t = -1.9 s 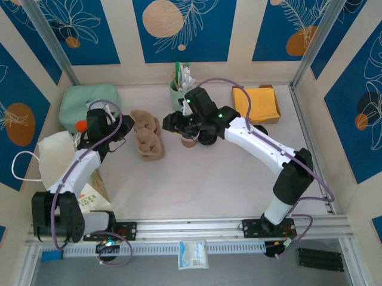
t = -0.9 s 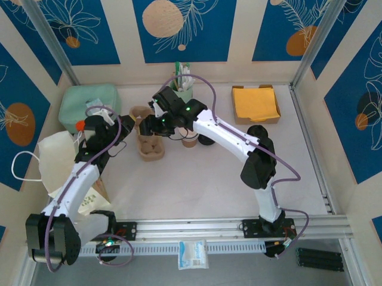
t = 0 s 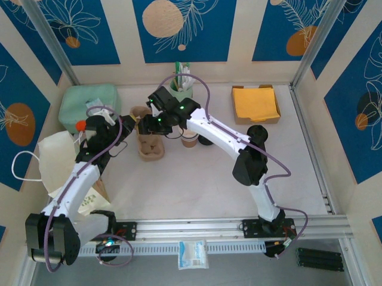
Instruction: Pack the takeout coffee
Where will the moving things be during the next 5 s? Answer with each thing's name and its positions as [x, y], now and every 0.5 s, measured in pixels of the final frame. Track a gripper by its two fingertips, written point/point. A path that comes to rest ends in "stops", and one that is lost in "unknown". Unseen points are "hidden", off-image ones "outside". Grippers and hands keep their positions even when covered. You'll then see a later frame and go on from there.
brown pulp cup carrier: [147, 132] [147, 133] [150, 135] [171, 120] [186, 115] [193, 120] [199, 121] [202, 120] stops
brown pulp cup carrier: [149, 138] [149, 138] [150, 139] [150, 139] [150, 139] [150, 139] [150, 137] [152, 131] [154, 124] stops
robot's left gripper: [134, 118]/[134, 118] [134, 119]/[134, 118] [129, 121]/[139, 110] [131, 119]/[144, 108] [142, 140]/[161, 133] [138, 153]/[157, 145] [141, 157]/[160, 149] [148, 154]/[167, 147] [155, 130]/[174, 124] [114, 114]/[139, 110] [55, 152]/[85, 143]
robot's right gripper: [142, 132]/[153, 132] [143, 133]/[151, 133] [148, 135]/[154, 135] [168, 114]/[174, 115] [184, 115]/[190, 117] [192, 121]/[198, 123] [199, 120]/[204, 122] [202, 119]/[208, 121] [203, 120]/[209, 122] [202, 121]/[207, 123] [199, 123]/[204, 124]

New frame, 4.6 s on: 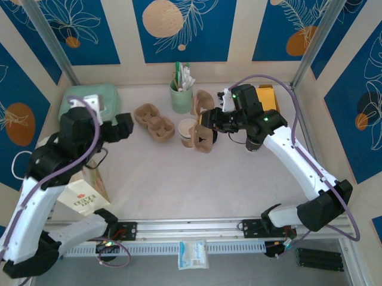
brown pulp cup carrier: [202, 122] [202, 122] [202, 123] [204, 123] [208, 122] [213, 119] [219, 117] [221, 116] [224, 116] [231, 107] [220, 98]
white paper bag with handles: [72, 173] [72, 173] [72, 173] [77, 171] [95, 168] [128, 163] [154, 160] [172, 157] [181, 155] stops
robot's left gripper: [99, 120]/[126, 116] [56, 154]/[86, 145] [73, 149]/[94, 145] [89, 143]/[93, 142] [115, 133]/[115, 133] [138, 127]/[138, 127] [174, 129]/[175, 129] [192, 125]/[192, 125] [189, 122]/[202, 122] [176, 110]/[198, 111] [140, 104]/[164, 103]
robot's right gripper: [201, 122]/[206, 123] [199, 123]/[204, 125] [200, 123]/[205, 124] [202, 122]/[208, 124] [208, 120]/[213, 122] [213, 119]/[219, 121] [219, 117]/[224, 119] [221, 116]/[226, 118] [223, 116]/[228, 118] [233, 108]/[238, 110] [232, 94]/[237, 96]

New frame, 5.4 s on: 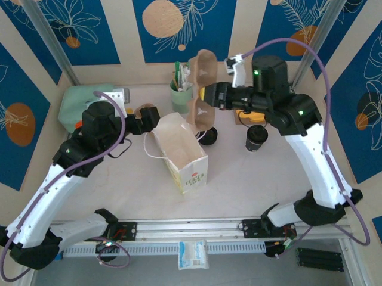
brown pulp cup carrier: [202, 92] [181, 108] [173, 121] [173, 131] [174, 137] [177, 141] [179, 145] [180, 148] [180, 150] [181, 152] [181, 155]
robot's left gripper: [132, 110]/[155, 109] [136, 129]/[152, 130] [146, 136]/[149, 136] [149, 137]/[149, 137] [149, 138]/[149, 138] stops
robot's right gripper: [202, 93]/[208, 93] [173, 110]/[180, 108] [170, 122]/[176, 119] [172, 131]/[177, 128] [172, 137]/[177, 134] [174, 140]/[180, 137] [177, 144]/[182, 141] [178, 146]/[183, 143] [179, 148]/[185, 145] [179, 152]/[185, 149] [180, 158]/[185, 155]

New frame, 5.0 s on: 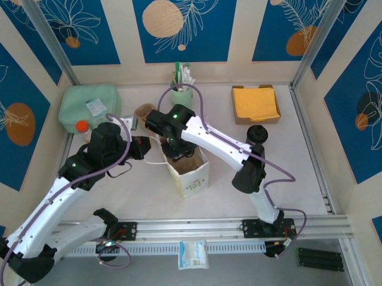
brown pulp cup carrier: [181, 155] [182, 157] [182, 157] [181, 157] [182, 158] [182, 159] [182, 159] [182, 160] [183, 161] stops
robot's right gripper: [180, 158]/[185, 155] [184, 163]/[189, 160] [182, 159]/[188, 157] [180, 161]/[186, 160] [182, 165]/[187, 164] [181, 165]/[187, 164] [180, 164]/[186, 163] [181, 166]/[186, 165] [182, 168]/[187, 167] stops

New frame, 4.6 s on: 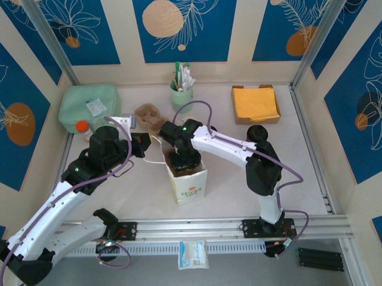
robot's left gripper: [149, 134]/[150, 134] [149, 134]/[150, 134] [149, 134]/[151, 134] [149, 135]/[151, 135] [148, 135]/[152, 135] [147, 134]/[153, 135] [145, 133]/[156, 134] [140, 130]/[159, 132] [138, 128]/[158, 129] stops
robot's right gripper: [182, 171]/[186, 170] [180, 170]/[187, 168] [176, 168]/[186, 165] [172, 163]/[183, 160] [170, 158]/[180, 155] [172, 157]/[183, 152] [174, 157]/[185, 152] stops

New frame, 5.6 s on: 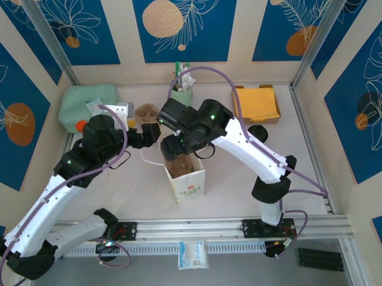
robot's left gripper: [136, 122]/[157, 124] [135, 120]/[157, 123] [134, 116]/[156, 119] [133, 115]/[156, 118] [133, 116]/[155, 119] [134, 118]/[156, 122] [137, 118]/[159, 122] [142, 112]/[164, 116] [147, 111]/[169, 114] [151, 110]/[173, 114] [153, 110]/[174, 114]
robot's right gripper: [171, 153]/[189, 145] [168, 150]/[192, 140] [164, 146]/[190, 136] [174, 138]/[199, 133] [171, 148]/[196, 141] [172, 151]/[198, 142] [177, 135]/[204, 128] [229, 108]/[257, 109] [257, 119]/[278, 130] [253, 128]/[273, 134] [250, 130]/[270, 133]

